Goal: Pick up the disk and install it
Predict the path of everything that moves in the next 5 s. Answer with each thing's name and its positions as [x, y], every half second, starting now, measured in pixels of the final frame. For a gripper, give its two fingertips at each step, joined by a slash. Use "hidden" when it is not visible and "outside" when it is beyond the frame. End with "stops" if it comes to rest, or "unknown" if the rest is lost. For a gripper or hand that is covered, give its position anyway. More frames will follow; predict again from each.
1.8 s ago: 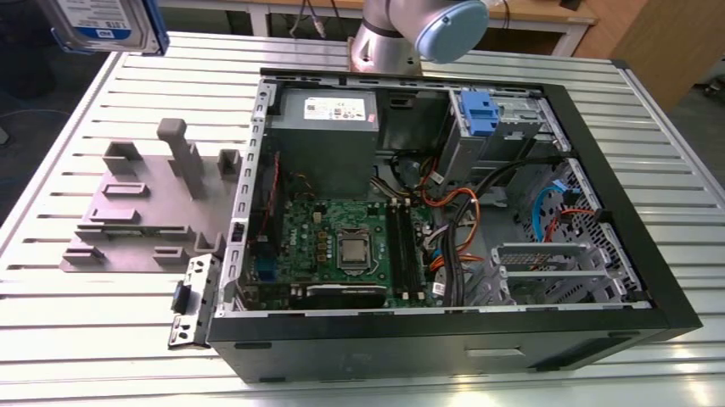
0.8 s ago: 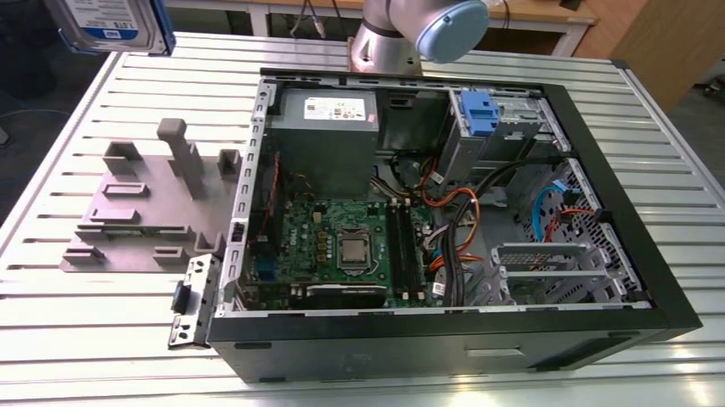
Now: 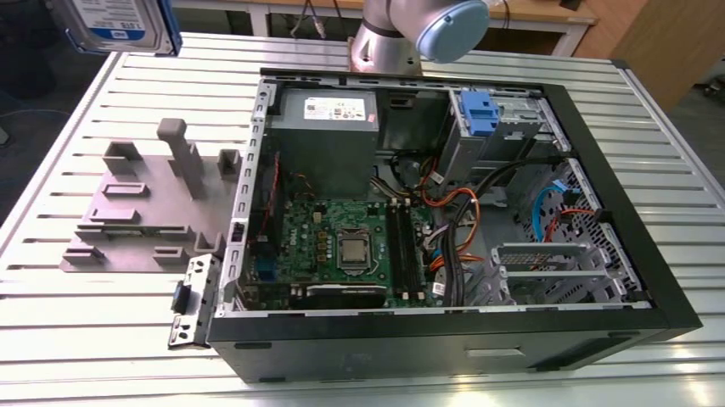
hard disk in blue caddy: [120, 18] [123, 18] [127, 19] [130, 19] [134, 19] [137, 19] [141, 19] [144, 19] [148, 20] [151, 20] [155, 20]

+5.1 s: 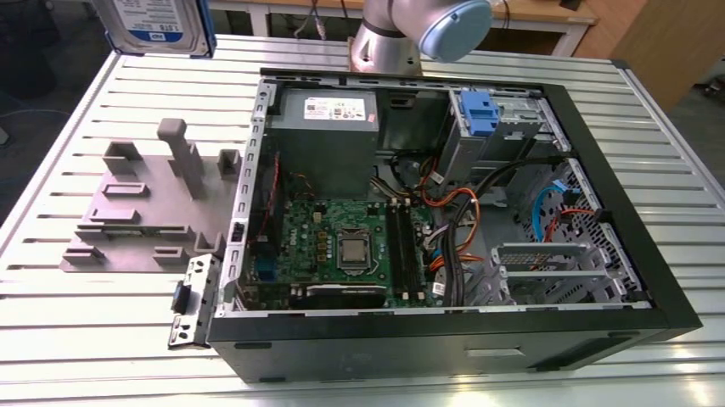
hard disk in blue caddy: [155, 20] [162, 20] [169, 20] [174, 20] [178, 21] [177, 22] [177, 24] stops

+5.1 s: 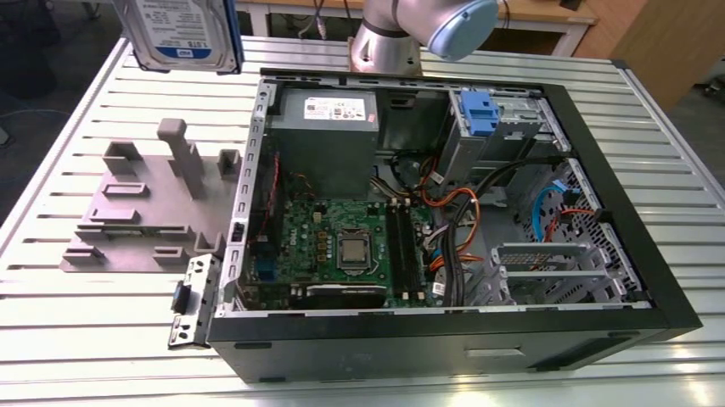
hard disk in blue caddy: [180, 28] [187, 28] [194, 29] [201, 29] [202, 31] [203, 33] [203, 34] [204, 36] [205, 38] [209, 40] [213, 41]

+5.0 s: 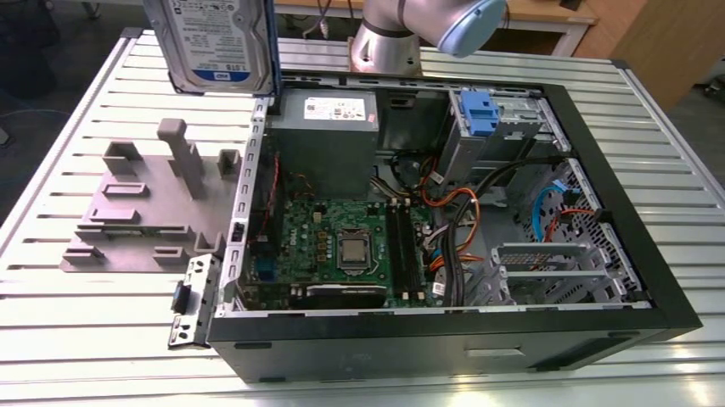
hard disk in blue caddy: [213, 41] [221, 41] [228, 41] [236, 42] [245, 42] [255, 42] [262, 42] [267, 42] [272, 42] [278, 43] [282, 43]

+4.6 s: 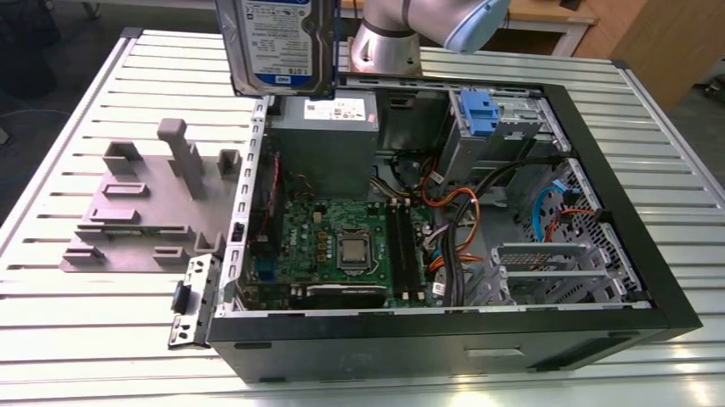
hard disk in blue caddy: [279, 43] [282, 43] [286, 43] [290, 43] [296, 44] [302, 44] [310, 44] [316, 44] [316, 46] [318, 47] [322, 49]
gripper: outside outside outside outside outside outside outside outside outside outside/[277, 1] outside/[282, 4]

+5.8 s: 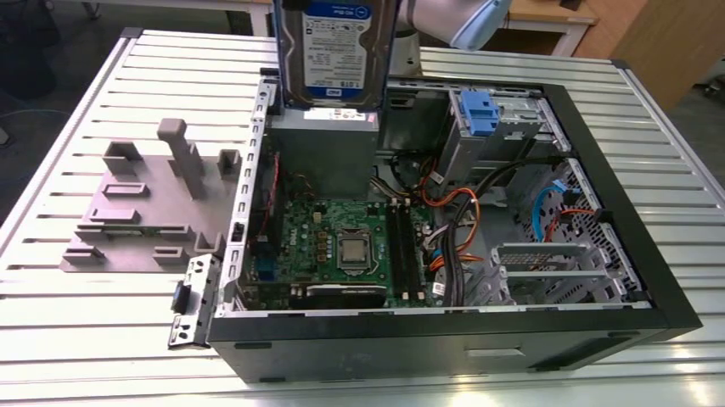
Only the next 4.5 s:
hard disk in blue caddy: [335, 51] [342, 52] [349, 53] [356, 54] [363, 55] [370, 57] [378, 60] [383, 64] [394, 67] [409, 69]
gripper: outside/[298, 7] outside/[307, 9] outside/[312, 10] outside/[315, 15] [324, 2]/[324, 17] [336, 4]/[336, 20] [342, 8]/[342, 24] [346, 16]/[347, 33] [358, 20]/[360, 37] [376, 23]/[378, 40]

